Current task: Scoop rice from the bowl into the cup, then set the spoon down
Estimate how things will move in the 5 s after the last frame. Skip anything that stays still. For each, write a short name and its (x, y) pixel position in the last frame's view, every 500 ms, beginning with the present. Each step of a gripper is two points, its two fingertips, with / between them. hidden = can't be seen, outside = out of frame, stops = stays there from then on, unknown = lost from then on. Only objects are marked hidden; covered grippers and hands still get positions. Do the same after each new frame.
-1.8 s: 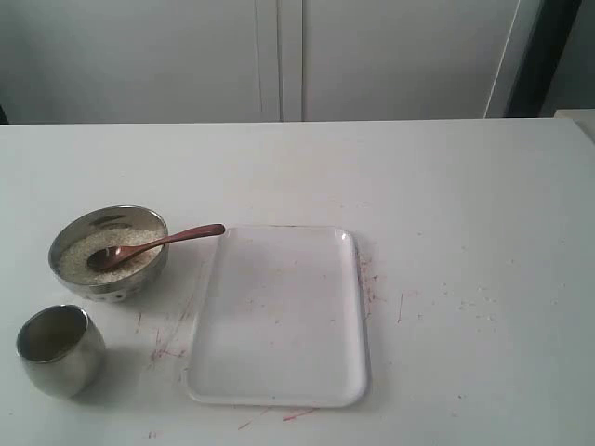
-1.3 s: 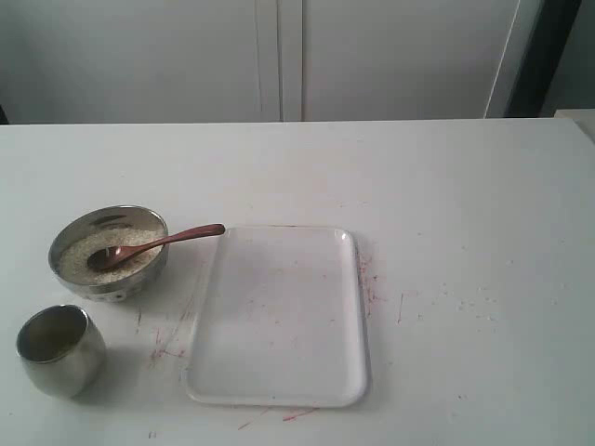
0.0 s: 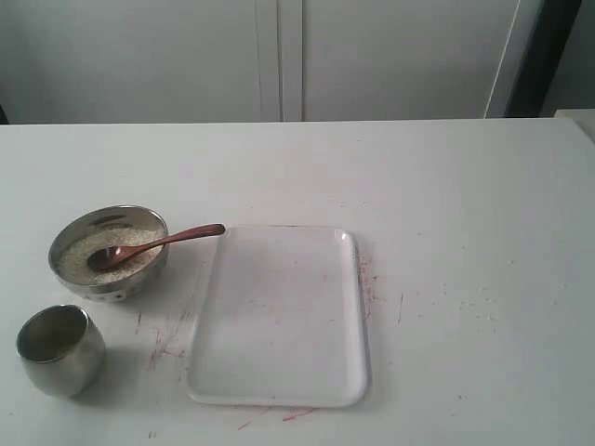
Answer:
robot's right gripper: outside outside outside (339, 77)/(339, 77) (165, 81)/(165, 81) (159, 144)/(159, 144) (184, 208)/(230, 219) (195, 222)/(234, 246) (186, 210)/(220, 239) (185, 213)/(216, 242) (183, 205)/(208, 228)

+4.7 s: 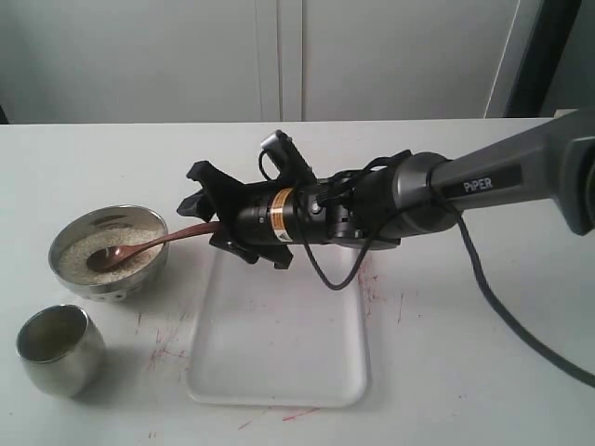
brown wooden spoon: (150, 244) (148, 243) (147, 242) (149, 241) (149, 238) (145, 231) (140, 223) (152, 218) (153, 226) (159, 232) (160, 232)
robot's right gripper: (183, 207)/(214, 236) (179, 207)/(202, 229) (173, 214)/(190, 230) (181, 219)/(193, 229) (176, 215)/(183, 221) (174, 194)/(182, 198) (149, 198)/(158, 197) (163, 195)/(172, 192) (161, 206)/(170, 205) (166, 220)/(174, 223) (169, 216)/(178, 220)

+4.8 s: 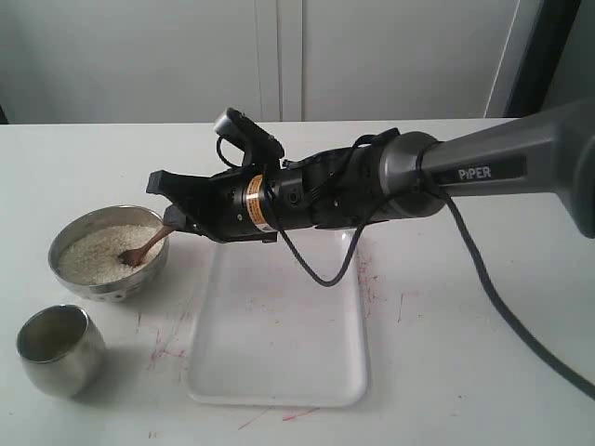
brown wooden spoon: (161, 234) (160, 229) (153, 222) (151, 221) (152, 223) (148, 223) (141, 208) (144, 194) (145, 183) (139, 212) (122, 247)
robot's right gripper: (166, 219)/(174, 222) (172, 208)/(179, 212) (176, 197)/(183, 201) (174, 194)/(181, 199) (174, 198)/(181, 201) (169, 198)/(176, 201) (173, 186)/(179, 192) (182, 168)/(187, 175) (192, 157)/(196, 164) (188, 173)/(192, 181) (183, 208)/(187, 214)

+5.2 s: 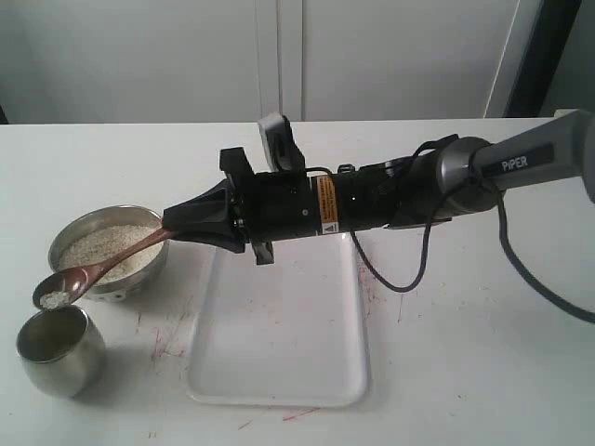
brown wooden spoon: (112, 263) (104, 269) (108, 263) (106, 263) (98, 271) (99, 271) (120, 246) (140, 221) (160, 196) (190, 231) (221, 271)
robot's right gripper: (164, 220)/(169, 227) (154, 228)/(159, 233) (154, 223)/(158, 226) (152, 224)/(157, 225) (138, 235)/(143, 234) (138, 238)/(143, 235) (138, 215)/(143, 218) (145, 189)/(149, 196) (200, 162)/(207, 168) (270, 177)/(275, 181) (275, 230)/(280, 234)

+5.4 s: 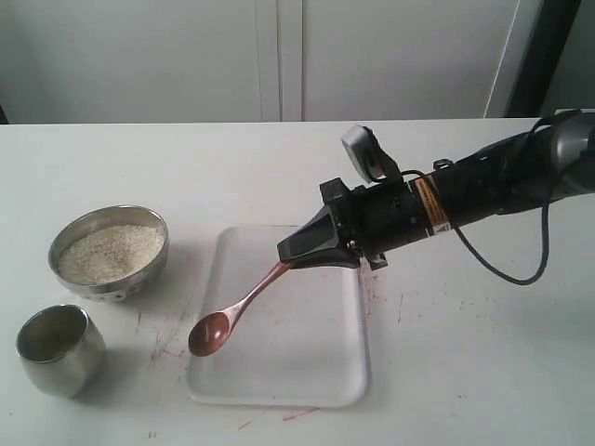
brown wooden spoon: (245, 303) (253, 297) (260, 307) (265, 313) (265, 314) (264, 314) (264, 315) (263, 315) (263, 315) (264, 316) (264, 321)
robot's right gripper: (278, 253)/(282, 257) (285, 250)/(290, 254) (298, 258)/(302, 262) (299, 268)/(303, 273) (299, 268)/(303, 273) (297, 276)/(303, 284) (294, 276)/(309, 294) (291, 257)/(307, 277) (295, 253)/(315, 271) (299, 254)/(320, 268) (300, 259)/(319, 263)

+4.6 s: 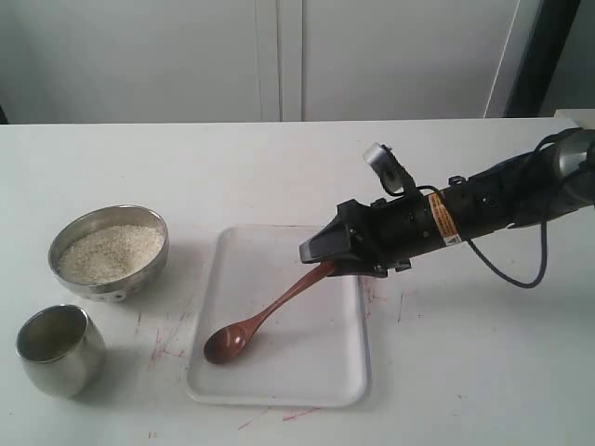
brown wooden spoon: (264, 316) (264, 322) (263, 329) stops
robot's right gripper: (299, 254)/(320, 267) (300, 260)/(319, 261) (303, 268)/(317, 255) (305, 265)/(315, 253) (299, 196)/(299, 196) (409, 26)/(409, 26) outside outside outside outside outside

